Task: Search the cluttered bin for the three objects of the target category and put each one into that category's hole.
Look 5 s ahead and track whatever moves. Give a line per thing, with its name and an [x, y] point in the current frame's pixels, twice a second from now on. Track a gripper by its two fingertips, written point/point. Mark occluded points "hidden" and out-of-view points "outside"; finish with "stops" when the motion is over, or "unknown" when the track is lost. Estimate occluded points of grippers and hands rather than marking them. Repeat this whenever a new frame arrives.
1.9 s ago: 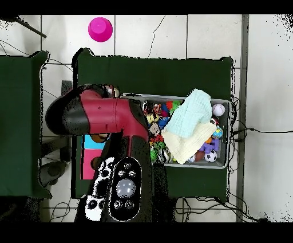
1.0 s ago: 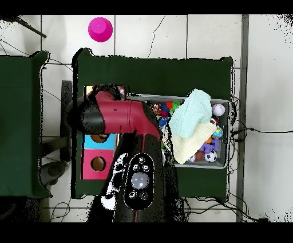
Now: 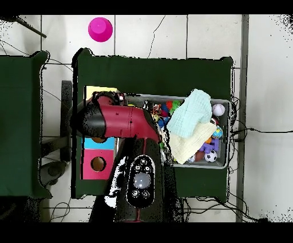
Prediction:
gripper: [115, 91]/[115, 91] [113, 92]/[113, 92] [109, 95]/[109, 95] [107, 103]/[107, 103] [105, 107]/[105, 107] [101, 107]/[101, 107] [96, 109]/[96, 109] [96, 108]/[96, 108] [95, 101]/[95, 101] [99, 96]/[99, 96] [102, 98]/[102, 98]

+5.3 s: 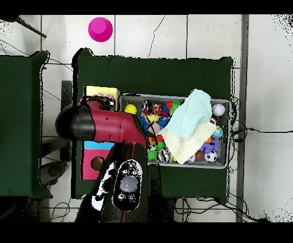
gripper: [106, 96]/[106, 96] [112, 93]/[112, 93] [110, 93]/[110, 93] [108, 95]/[108, 95] [107, 96]/[107, 96] [106, 96]/[106, 96] [106, 96]/[106, 96] [106, 99]/[106, 99] [106, 102]/[106, 102] [103, 101]/[103, 101] [99, 98]/[99, 98]

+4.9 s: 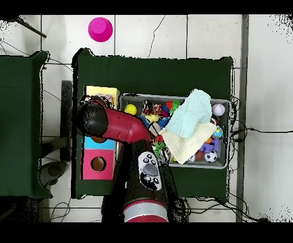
gripper: [99, 99]/[99, 99] [99, 100]/[99, 100] [99, 105]/[99, 105] [102, 104]/[102, 104] [106, 99]/[106, 99] [101, 107]/[101, 107] [97, 112]/[97, 112] [130, 99]/[130, 99] [165, 97]/[165, 97] [172, 105]/[172, 105] [176, 107]/[176, 107]

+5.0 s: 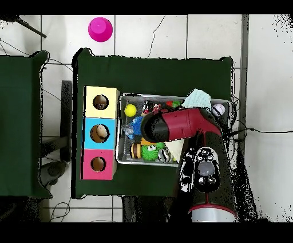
light blue cloth: [190, 113] [190, 113] [192, 115] [190, 118] [189, 119] [188, 119] [186, 119] [184, 119] [184, 119] [181, 118] [173, 119]
cream cloth: [187, 139] [187, 139] [186, 140] [184, 142] [183, 142] [182, 142] [180, 142] [178, 141] [178, 141] [173, 141] [166, 140]
gripper: [178, 108]/[178, 108] [198, 111]/[198, 111] [207, 125]/[207, 125] [197, 131]/[197, 131] [193, 132]/[197, 132] [189, 130]/[197, 131] [185, 126]/[193, 127] [184, 124]/[191, 124] [187, 124]/[187, 124] [180, 125]/[180, 125] [167, 127]/[167, 127]

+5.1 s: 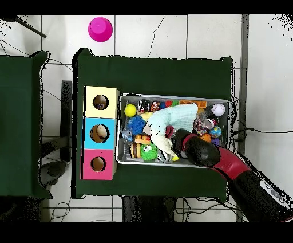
light blue cloth: [172, 119] [162, 117] [152, 116] [145, 118] [141, 119] [139, 120] [138, 120] [139, 120] [141, 120] [144, 118] [146, 117]
cream cloth: [166, 140] [158, 140] [152, 141] [144, 141] [139, 141] [137, 141] [137, 141] [138, 142] [144, 142] [151, 141] [157, 139]
blue spiky ball: [137, 125] [134, 125] [132, 126] hidden hidden hidden hidden hidden hidden [130, 125] [131, 125]
red ball: hidden [189, 133] [181, 138] [183, 137] [186, 137] [184, 137] [183, 137] [183, 137] [183, 137] hidden hidden
gripper: [167, 127]/[167, 127] [157, 126]/[157, 126] [151, 128]/[151, 128] [140, 130]/[140, 131] [133, 133]/[133, 133] [131, 134]/[131, 134] [125, 133]/[132, 135] [127, 134]/[135, 136] [139, 143]/[148, 142] [158, 134]/[167, 132] [168, 129]/[177, 127]

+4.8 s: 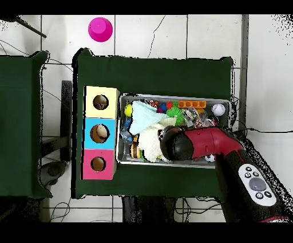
gripper: [165, 130]/[174, 129] [173, 127]/[182, 125] [181, 122]/[190, 119] [189, 117]/[198, 114] [192, 118]/[201, 114] [190, 120]/[198, 116] [191, 123]/[198, 118] [192, 123]/[200, 119] [193, 122]/[200, 118] [195, 121]/[202, 116] [200, 116]/[204, 113]

